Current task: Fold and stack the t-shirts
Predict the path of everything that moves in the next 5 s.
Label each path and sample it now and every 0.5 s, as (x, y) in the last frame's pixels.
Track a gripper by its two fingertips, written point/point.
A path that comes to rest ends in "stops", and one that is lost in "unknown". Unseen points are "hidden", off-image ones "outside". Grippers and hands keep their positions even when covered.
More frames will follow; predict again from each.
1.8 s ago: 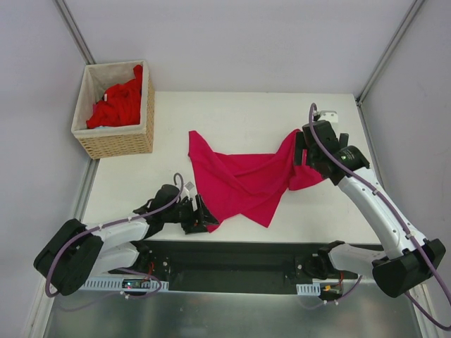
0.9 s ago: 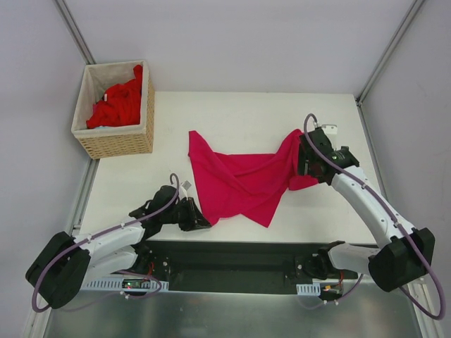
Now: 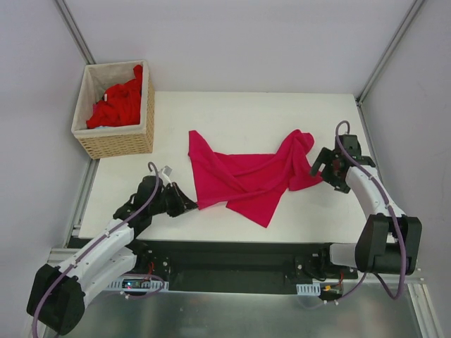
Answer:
robot's left gripper: (197, 205)/(197, 205) (191, 204)/(192, 204) (190, 201)/(190, 201) (190, 201)/(190, 201) (189, 200)/(189, 200) (189, 200)/(189, 200) (189, 200)/(189, 200) (189, 202)/(189, 202) (189, 203)/(189, 202) (188, 193)/(189, 193) (185, 147)/(185, 147)
robot's right gripper: (314, 176)/(335, 187) (317, 175)/(330, 190) (325, 175)/(332, 186) (323, 172)/(328, 179) (316, 169)/(321, 175) (314, 178)/(318, 185) (313, 183)/(317, 188) (309, 182)/(311, 184) (309, 183)/(309, 183) (318, 169)/(318, 169) (326, 129)/(326, 129)

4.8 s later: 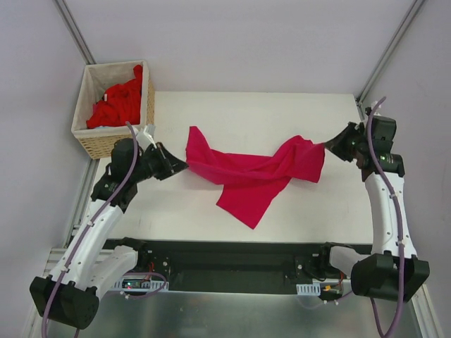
crimson t-shirt: (254, 173) (254, 168) (253, 180) (254, 199) (257, 185) (253, 172) (249, 159) (252, 196) (257, 239) (257, 218) (249, 196)
robot's left gripper: (187, 164)/(188, 164) (176, 127)/(176, 127) (144, 137)/(144, 137) (129, 156)/(130, 157) (67, 73)/(68, 74) (80, 84)/(81, 84) (108, 94)/(108, 94) (37, 161)/(37, 162) (28, 180)/(29, 182) (156, 105)/(156, 105) (186, 121)/(187, 121)
robot's right gripper: (325, 145)/(325, 145) (345, 101)/(345, 101) (379, 110)/(379, 110) (399, 125)/(399, 125) (446, 53)/(446, 53) outside (422, 56)/(422, 56) outside outside (363, 81)/(363, 81) (314, 112)/(314, 113)

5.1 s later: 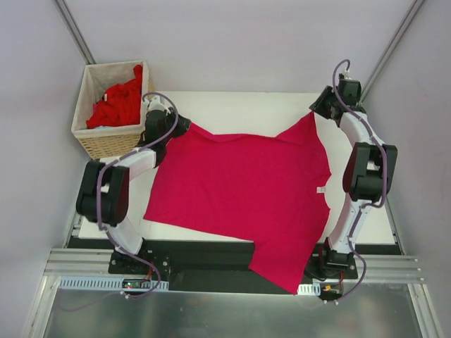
robot's left gripper: (186, 121)/(189, 119) (171, 98)/(187, 86) (171, 138)/(187, 125) (176, 161)/(195, 151) (181, 165)/(201, 157) stops
robot's right gripper: (311, 107)/(315, 109) (300, 85)/(319, 94) (289, 119)/(312, 125) (292, 139)/(315, 142) (299, 144)/(307, 145) (301, 141)/(305, 141) (299, 140)/(304, 141) (297, 141)/(302, 142) (298, 142)/(298, 142) (298, 139)/(298, 139) (290, 127)/(290, 127)

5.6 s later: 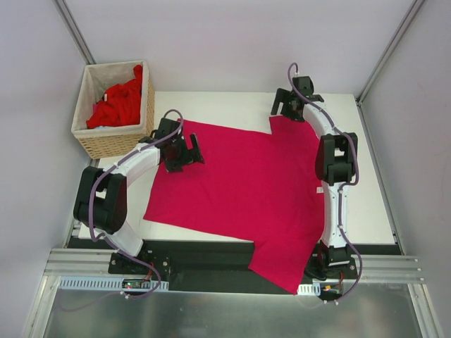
crimson t-shirt: (248, 189) (248, 189) (248, 189) (248, 187) (248, 186) (248, 183) (249, 177) (252, 171) (253, 170) (253, 170) (253, 165)
robot's left gripper: (183, 169)/(204, 161) (180, 160)/(201, 153) (176, 137)/(196, 129) (179, 140)/(199, 133) (174, 137)/(193, 128) (172, 135)/(190, 125) (172, 129)/(189, 119) (177, 114)/(194, 103) (179, 135)/(199, 125) (180, 182)/(199, 171) (187, 171)/(205, 160)
robot's right gripper: (273, 114)/(292, 119) (282, 127)/(305, 129) (295, 145)/(317, 148) (293, 147)/(314, 150) (293, 144)/(314, 148) (292, 138)/(312, 143) (291, 124)/(308, 134) (294, 114)/(307, 126) (283, 130)/(304, 138) (286, 179)/(307, 186) (284, 172)/(305, 178)

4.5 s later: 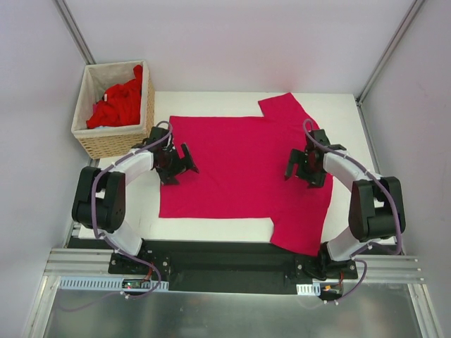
crimson t-shirt: (253, 170) (253, 166) (250, 155) (247, 153) (247, 153) (247, 154) (247, 154) (247, 155) stops
robot's left gripper: (179, 182)/(198, 171) (186, 172)/(204, 160) (180, 161)/(197, 148) (174, 160)/(190, 147) (173, 160)/(191, 147) (174, 170)/(194, 158) (177, 182)/(197, 172) (177, 184)/(198, 176) (175, 183)/(197, 174) (182, 132)/(204, 124) (181, 127)/(200, 118)
robot's right gripper: (286, 179)/(308, 186) (284, 173)/(305, 179) (280, 159)/(301, 165) (279, 159)/(300, 165) (278, 167)/(300, 172) (282, 178)/(304, 182) (278, 190)/(301, 193) (271, 196)/(294, 198) (278, 191)/(301, 192) (284, 125)/(306, 130) (277, 110)/(296, 116)

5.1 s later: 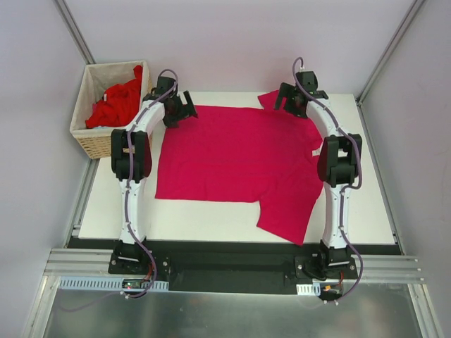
robot's left gripper: (180, 125)/(199, 117) (183, 123)/(200, 113) (184, 126)/(200, 115) (184, 117)/(200, 106) (182, 122)/(199, 111) (172, 156)/(190, 147) (159, 185)/(175, 171) (153, 191)/(167, 175) (156, 186)/(166, 173) (159, 188)/(160, 187) (159, 188)/(159, 187)
robot's right gripper: (277, 109)/(295, 115) (280, 121)/(297, 128) (280, 122)/(298, 130) (283, 113)/(299, 122) (286, 119)/(304, 127) (279, 142)/(302, 146) (290, 178)/(314, 182) (287, 184)/(311, 187) (286, 185)/(310, 187) (286, 185)/(310, 188) (289, 191)/(313, 195)

